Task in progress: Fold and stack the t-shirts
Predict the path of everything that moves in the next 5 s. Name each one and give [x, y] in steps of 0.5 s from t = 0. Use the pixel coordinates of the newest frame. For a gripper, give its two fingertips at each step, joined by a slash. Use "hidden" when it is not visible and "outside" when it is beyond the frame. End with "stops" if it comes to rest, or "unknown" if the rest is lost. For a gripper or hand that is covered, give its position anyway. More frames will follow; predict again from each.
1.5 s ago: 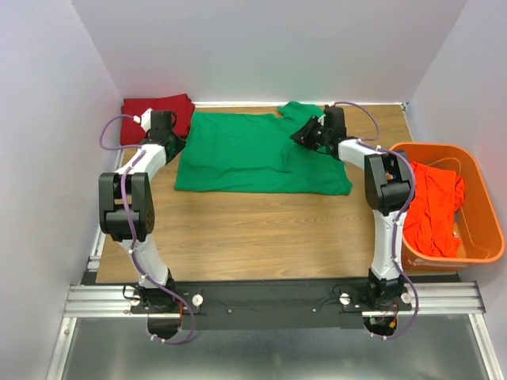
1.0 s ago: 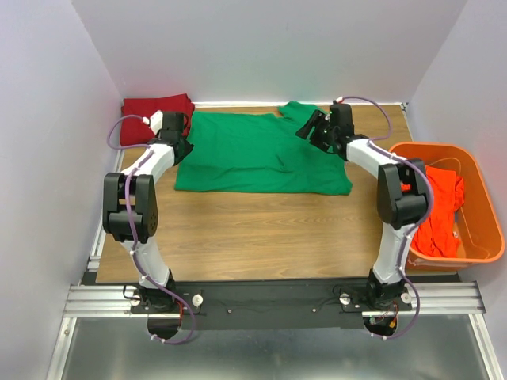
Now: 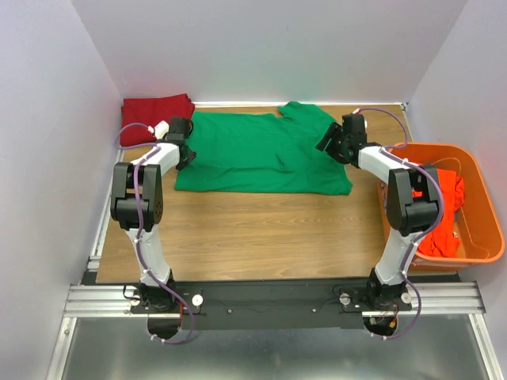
robot's left gripper: [184, 164]/[189, 160] [187, 160]/[187, 160] [184, 159]/[185, 158] [187, 161]/[190, 158] [188, 163]/[191, 161] [189, 164]/[189, 164] [186, 160]/[186, 160] [183, 159]/[183, 159] [173, 154]/[179, 149] [169, 174]/[175, 169] [180, 185]/[184, 181]
robot's right gripper: [317, 147]/[331, 155] [318, 150]/[332, 157] [318, 155]/[332, 163] [318, 155]/[332, 163] [319, 155]/[332, 163] [320, 155]/[334, 163] [321, 155]/[335, 163] [325, 155]/[340, 163] [329, 161]/[343, 169] [331, 178]/[344, 187] [333, 190]/[344, 199]

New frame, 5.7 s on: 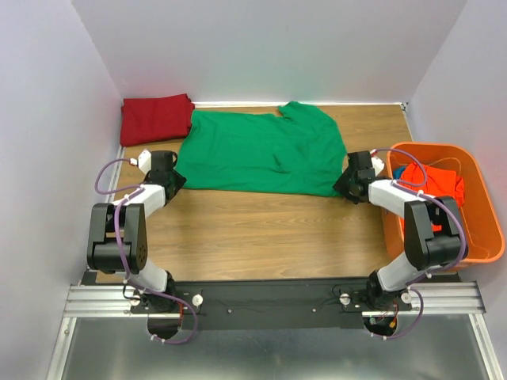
green t-shirt: [263, 153] [263, 153] [267, 155] [272, 160] [272, 160] [267, 164] [262, 178] [261, 187] stops
robot's left gripper: [176, 185]/[181, 180] [177, 183]/[177, 183] [168, 195]/[168, 195] [173, 187]/[179, 180] [180, 182]/[180, 182] [172, 189]/[172, 189] [161, 215]/[161, 215] [145, 188]/[152, 178] [181, 123]/[185, 121] [193, 123]/[196, 122] [193, 123]/[197, 123]
robot's right gripper: [337, 188]/[347, 195] [341, 191]/[341, 191] [346, 188]/[346, 188] [346, 200]/[346, 200] [346, 200]/[346, 200] [345, 199]/[345, 199] [349, 208]/[349, 208] [337, 201]/[355, 214] [317, 140]/[333, 148] [311, 128]/[324, 131] [310, 127]/[319, 129]

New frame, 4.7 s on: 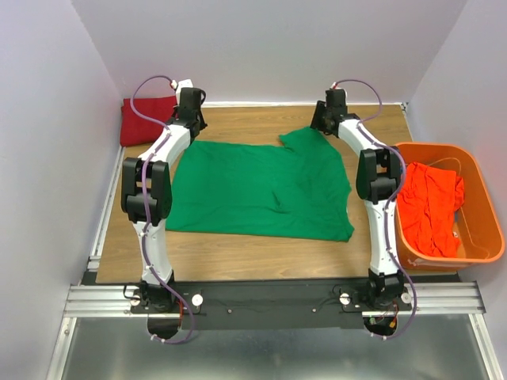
robot's left gripper: [193, 124]/[197, 123] [193, 125]/[197, 124] [194, 123]/[198, 122] [192, 128]/[196, 127] [192, 131]/[195, 130] [182, 131]/[184, 130] [188, 128]/[192, 127] [187, 133]/[189, 132] [186, 137]/[189, 136] stops
robot's right gripper: [311, 126]/[322, 129] [310, 128]/[316, 130] [316, 131]/[316, 131] [323, 118]/[323, 118] [324, 123]/[324, 123] stops

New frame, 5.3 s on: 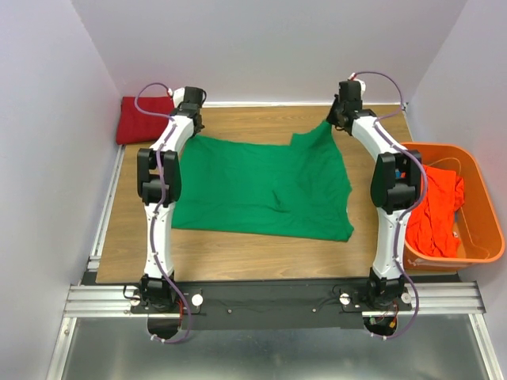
green t-shirt: [262, 187] [260, 179] [257, 184] [256, 190] [257, 193] stops
robot's left gripper: [189, 133]/[189, 133] [186, 121]/[186, 121] [181, 130]/[181, 130] [179, 139]/[179, 139] [178, 149]/[178, 149] [179, 161]/[179, 161] [180, 164]/[180, 164] [178, 163]/[178, 163] [176, 170]/[178, 168] [176, 156]/[183, 151] [192, 155]/[199, 152]
robot's right gripper: [330, 119]/[330, 119] [335, 121]/[335, 121] [339, 145]/[339, 145] [340, 165]/[340, 165] [340, 180]/[340, 180] [339, 189]/[339, 189] [339, 195]/[339, 195] [340, 195]/[340, 195] [337, 200]/[343, 204] [327, 177]/[339, 185] [302, 176]/[314, 180]

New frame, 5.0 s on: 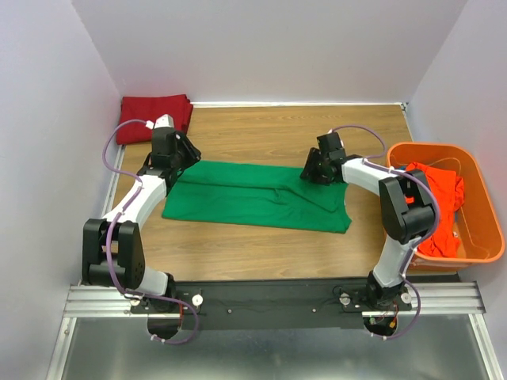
robot's left gripper: [192, 155]/[199, 152] [192, 156]/[199, 152] [194, 156]/[201, 153] [198, 157]/[205, 154] [243, 164]/[250, 163] [280, 191]/[287, 193] [285, 189]/[292, 190] [289, 201]/[294, 202] [289, 207]/[296, 208] [289, 210]/[295, 212] [294, 211]/[294, 211]
robot's right gripper: [302, 176]/[314, 181] [297, 181]/[308, 185] [298, 188]/[304, 190] [288, 205]/[296, 207] [314, 185]/[323, 188] [323, 198]/[326, 200] [316, 214]/[319, 215] [317, 214]/[320, 215] [319, 202]/[322, 203] stops

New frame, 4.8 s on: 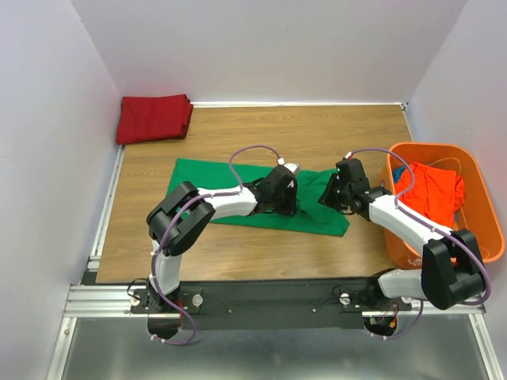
green t-shirt: [257, 197] [257, 197] [257, 197] [257, 197] [257, 197] [257, 200] [258, 202] [260, 197] [261, 196] [270, 192] [275, 187]
robot's left gripper: [291, 211]/[296, 212] [293, 208]/[293, 208] [286, 211]/[286, 211] [279, 199]/[280, 199] [251, 185]/[251, 185] [248, 212]/[248, 212] [287, 209]/[287, 209] [280, 182]/[281, 182] [252, 222]/[252, 222] [275, 228]/[275, 228] [310, 209]/[310, 209]
robot's right gripper: [320, 200]/[323, 201] [320, 200]/[324, 201] [322, 207]/[325, 208] [324, 209]/[327, 210] [314, 206]/[317, 207] [311, 191]/[315, 193] [302, 154]/[305, 155] [295, 146]/[306, 149] [304, 163]/[316, 166] [302, 151]/[313, 153] [298, 139]/[310, 140]

